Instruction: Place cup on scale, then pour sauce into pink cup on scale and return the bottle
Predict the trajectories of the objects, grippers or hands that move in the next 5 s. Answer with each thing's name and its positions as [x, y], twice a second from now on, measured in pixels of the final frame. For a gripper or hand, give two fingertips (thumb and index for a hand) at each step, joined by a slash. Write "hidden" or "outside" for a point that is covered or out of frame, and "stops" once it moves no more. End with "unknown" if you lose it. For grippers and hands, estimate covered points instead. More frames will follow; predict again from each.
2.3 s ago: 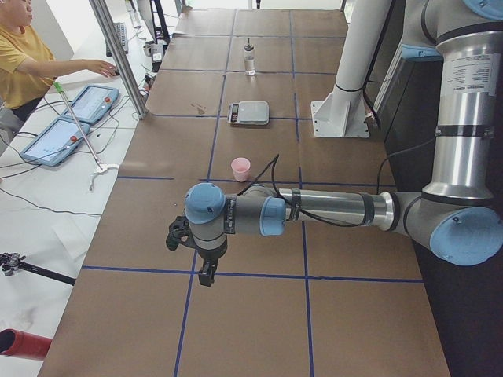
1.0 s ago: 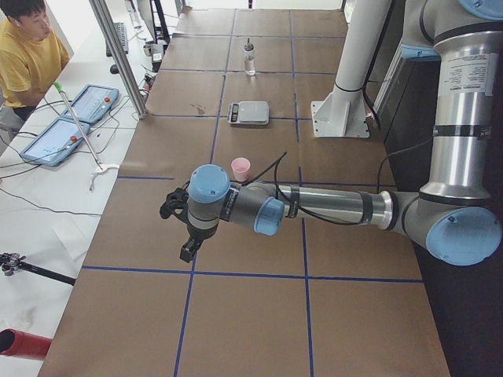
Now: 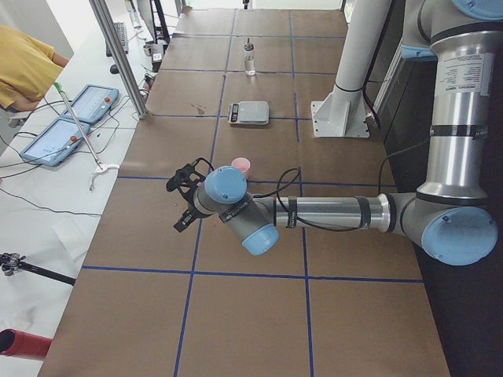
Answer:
pink cup: [240, 169] hidden hidden [240, 169] [240, 169] [240, 169] [240, 168] [240, 164] [245, 138] [249, 110] [251, 100]
left gripper: [177, 230]/[182, 225] [198, 202]/[201, 197] [214, 192]/[217, 186] [230, 184]/[233, 178] [238, 181]/[240, 175] [240, 179]/[242, 174] [242, 177]/[243, 172] [241, 172]/[243, 168] [245, 144]/[247, 140] [250, 114]/[251, 110] [252, 104]/[253, 100]

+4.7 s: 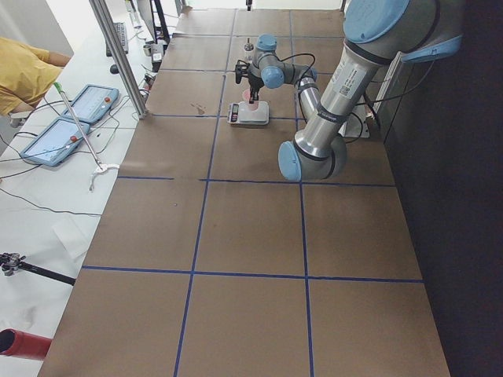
left gripper: [251, 104]/[252, 100] [253, 104]/[253, 100] [253, 106]/[254, 102] [245, 112]/[246, 107] [238, 117]/[239, 111] [224, 144]/[226, 138] [204, 195]/[206, 190] [183, 247]/[186, 241] [205, 276]/[208, 270] [219, 289]/[221, 283] [220, 288]/[222, 282]
right gripper: [249, 11]/[249, 9] [249, 11]/[249, 9] [249, 11]/[249, 9] [248, 10]/[248, 8] [247, 9]/[247, 7] [249, 11]/[249, 9] [253, 17]/[253, 14] [257, 22]/[257, 20] [264, 33]/[264, 30] [265, 42]/[265, 38] [261, 51]/[260, 45]

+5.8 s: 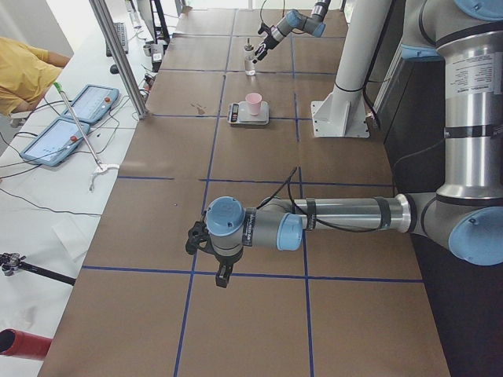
clear glass sauce bottle: [249, 60] [249, 60] [249, 59] [248, 58] [248, 58] [244, 55] [240, 51] [240, 54] [242, 60] [244, 65] [244, 67]
right gripper: [254, 64]/[252, 57] [252, 64]/[251, 58] [251, 64]/[249, 58] [249, 64]/[247, 58] [247, 64]/[246, 58] [243, 61]/[242, 55] [238, 58]/[237, 52] [240, 61]/[238, 54] [243, 67]/[240, 58] [246, 72]/[242, 62] [246, 75]/[242, 61]
human hand on the left: [32, 105]/[35, 108] outside outside outside [50, 68]/[57, 75] [52, 69]/[58, 74] [54, 69]/[60, 73] stops

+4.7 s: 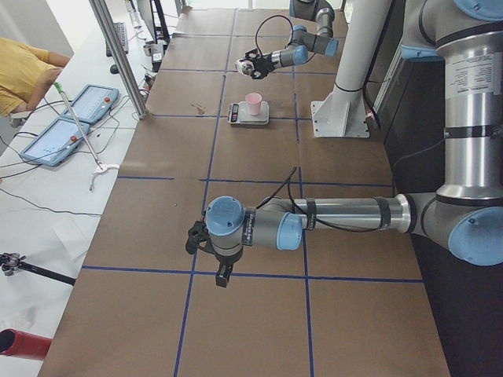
human hand on the left: [55, 69]/[61, 71] [54, 66]/[61, 71] [54, 66]/[61, 70] [54, 65]/[61, 69] [54, 65]/[61, 69] [51, 64]/[59, 68] [46, 63]/[55, 67] [42, 62]/[51, 67] [47, 66]/[56, 72] stops
human hand on the right: outside [61, 64]/[64, 68] [61, 63]/[63, 68] [60, 63]/[63, 68] [59, 62]/[63, 68] [53, 61]/[55, 65] [45, 59]/[44, 63] [38, 57]/[34, 60] [49, 63]/[53, 69] [51, 64]/[57, 71] [51, 64]/[57, 71]

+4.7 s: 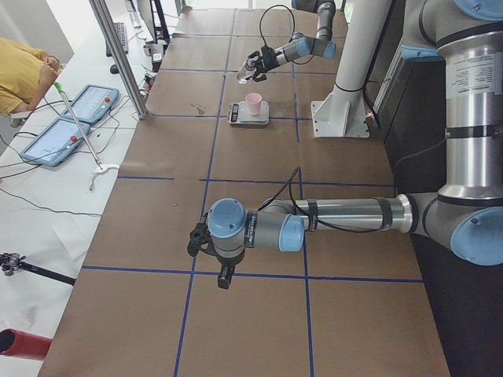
clear glass sauce bottle: [247, 71] [248, 67] [249, 64] [251, 60] [251, 61] stops
right gripper: [246, 79]/[244, 69] [247, 75]/[245, 67] [248, 71]/[246, 64] [249, 67]/[247, 62] [249, 67]/[248, 62] [249, 68]/[248, 62] [250, 68]/[249, 62] [251, 69]/[250, 62] [253, 70]/[252, 62] [255, 71]/[254, 62] [260, 70]/[259, 61]

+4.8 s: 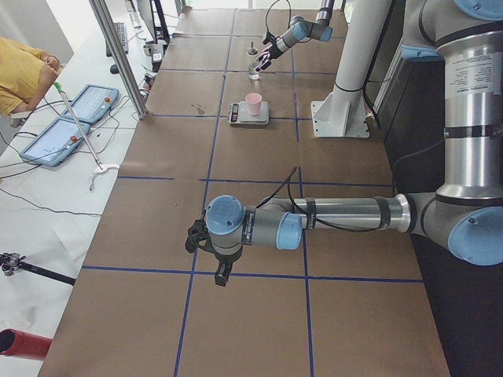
right gripper: [256, 71]/[255, 62] [268, 69]/[267, 59] [264, 54]/[262, 45] [258, 38]/[255, 29] [252, 22]/[247, 13] [255, 16]/[253, 9] [260, 13]/[259, 9] [260, 12]/[259, 8] [257, 11]/[256, 8] stops
human hand on the left: [49, 66]/[57, 73] [49, 66]/[57, 73] [43, 64]/[53, 70] [37, 62]/[49, 66] [30, 60]/[44, 62] [27, 61]/[42, 61] [26, 61]/[41, 61] [30, 61]/[44, 59] [31, 61]/[44, 58] [29, 61]/[41, 58] [26, 61]/[39, 58]
human hand on the right: [51, 64]/[57, 71] [51, 64]/[57, 71] [47, 62]/[50, 66] [43, 61]/[40, 61] [39, 59]/[31, 56] [37, 58]/[28, 54] stops

